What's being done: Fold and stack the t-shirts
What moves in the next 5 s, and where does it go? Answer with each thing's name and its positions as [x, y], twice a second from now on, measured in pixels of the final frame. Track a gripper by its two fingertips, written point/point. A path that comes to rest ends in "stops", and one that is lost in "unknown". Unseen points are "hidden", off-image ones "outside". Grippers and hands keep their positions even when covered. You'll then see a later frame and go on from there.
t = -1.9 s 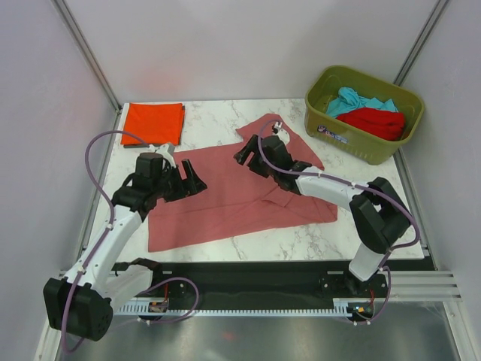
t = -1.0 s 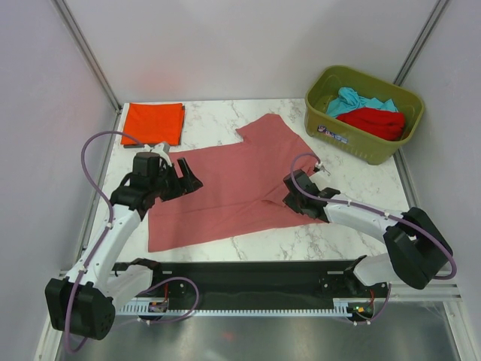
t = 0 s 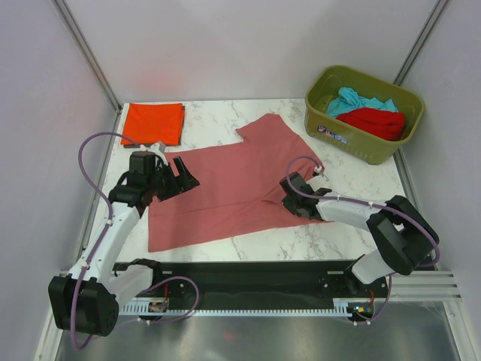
robot's left gripper: [180, 190]/[198, 182] [179, 190]/[197, 182] [179, 190]/[196, 182] [178, 194]/[195, 183] [177, 219]/[193, 205] [166, 223]/[181, 209] [157, 177]/[173, 162] [136, 175]/[148, 159] [137, 175]/[150, 162] [147, 163]/[154, 157] [152, 155]/[152, 155]
robot's right gripper: [286, 203]/[287, 203] [278, 188]/[278, 188] [263, 176]/[263, 176] [266, 168]/[269, 169] [318, 210]/[318, 211] [333, 226]/[334, 227] [300, 160]/[311, 164] [267, 117]/[283, 114] [274, 123]/[289, 121] [270, 124]/[279, 122] [273, 122]/[273, 122]

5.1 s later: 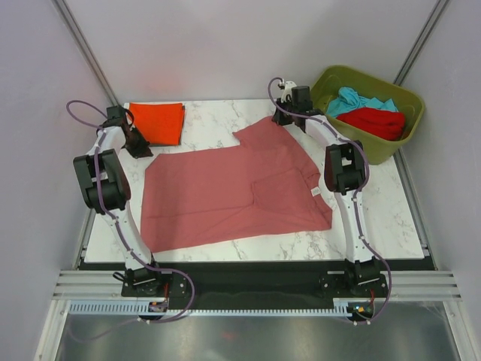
dusty pink t-shirt: [235, 192] [236, 190] [236, 191] [236, 194] [236, 199] [236, 203] [237, 206] [237, 207] [237, 207] [238, 206] [242, 206]
robot's left gripper: [153, 155]/[153, 155] [147, 165]/[155, 159] [160, 164]/[160, 164] [148, 168]/[148, 168] [145, 175]/[145, 175] [149, 185]/[149, 185] [146, 202]/[151, 199] [145, 206]/[154, 200] [145, 202]/[151, 197] [139, 194]/[146, 189] [147, 197]/[152, 194]
robot's right gripper: [273, 120]/[273, 120] [267, 115]/[267, 115] [271, 119]/[271, 119] [284, 130]/[284, 130] [295, 141]/[295, 141] [304, 157]/[304, 157] [309, 177]/[309, 177] [311, 182]/[315, 183] [306, 180]/[312, 182] [313, 182]/[315, 183] [324, 183]/[325, 183]

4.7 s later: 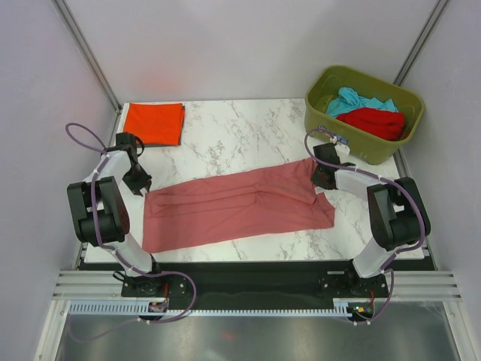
robot's left gripper: [143, 194]/[147, 191] [152, 200]/[157, 197] [164, 204]/[164, 203] [151, 199]/[159, 192] [160, 201]/[166, 193] [165, 201]/[165, 201] [165, 200]/[165, 200] [167, 199]/[167, 199] [169, 199]/[169, 199] [167, 197]/[167, 197] [159, 186]/[159, 186]
robot's right gripper: [318, 182]/[320, 183] [324, 183]/[325, 183] [323, 182]/[325, 183] [323, 181]/[325, 182] [323, 180]/[325, 181] [323, 181]/[325, 182] [321, 172]/[327, 174] [318, 189]/[326, 194] [317, 193]/[321, 195] [314, 195]/[322, 199] [319, 184]/[319, 184]

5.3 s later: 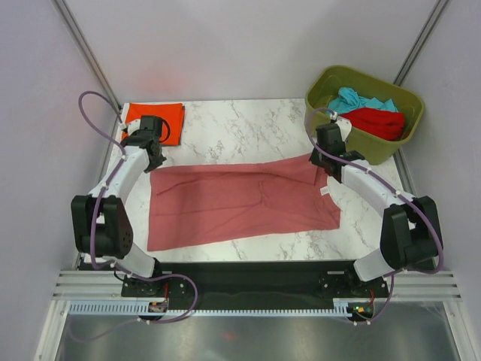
robot's left gripper: [151, 168]/[151, 168] [153, 147]/[153, 147] [156, 150]/[156, 150] [157, 170]/[157, 170] [157, 188]/[157, 188] [153, 193]/[153, 193] [154, 199]/[154, 199] [154, 205]/[154, 205] [151, 198]/[161, 193] [156, 209]/[166, 205] [150, 206]/[159, 201]
robot's right gripper: [317, 157]/[317, 157] [314, 143]/[314, 143] [315, 143]/[315, 143] [318, 151]/[318, 151] [320, 168]/[320, 168] [321, 176]/[321, 176] [322, 188]/[322, 188] [322, 197]/[322, 197] [318, 199]/[323, 200] [314, 193]/[319, 195] [316, 205]/[321, 206]

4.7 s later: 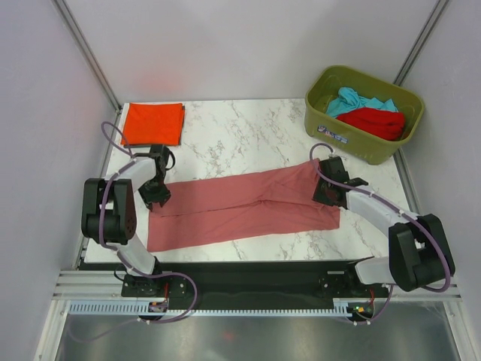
robot's left gripper: [151, 210]/[160, 205] [155, 191]/[166, 186] [204, 184]/[214, 180] [203, 192]/[211, 186] [206, 192]/[214, 187] [210, 194]/[219, 190] [211, 194]/[221, 190] [234, 197]/[244, 194] [261, 210]/[273, 208] [261, 216]/[272, 215] [266, 216]/[268, 216]
robot's right gripper: [315, 198]/[319, 200] [308, 191]/[318, 193] [287, 186]/[299, 184] [284, 189]/[292, 186] [281, 191]/[281, 191] [277, 204]/[277, 204] [278, 210]/[279, 210] [298, 199]/[306, 201] [319, 206]/[327, 210] [318, 211]/[325, 215] [318, 215]/[321, 217]

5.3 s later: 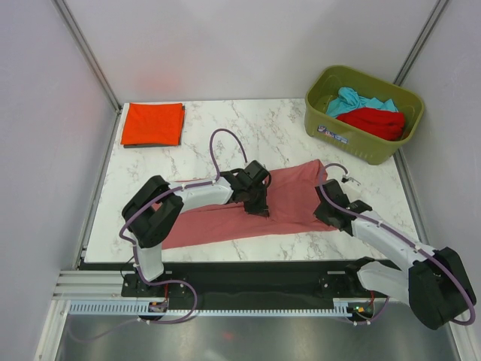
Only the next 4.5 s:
robot's left gripper: [268, 215]/[268, 215] [268, 216]/[268, 216] [266, 216]/[266, 216] [265, 216]/[265, 216] [262, 210]/[262, 210] [262, 216]/[262, 216] [250, 221]/[262, 220] [211, 186]/[223, 181] [195, 188]/[206, 182] [195, 188]/[206, 182]
robot's right gripper: [319, 214]/[319, 214] [320, 216]/[320, 216] [320, 223]/[320, 223] [321, 225]/[321, 225] [319, 221]/[319, 221] [319, 226]/[319, 226] [320, 217]/[326, 222] [318, 170]/[329, 174] [321, 161]/[328, 164] [321, 172]/[321, 173]

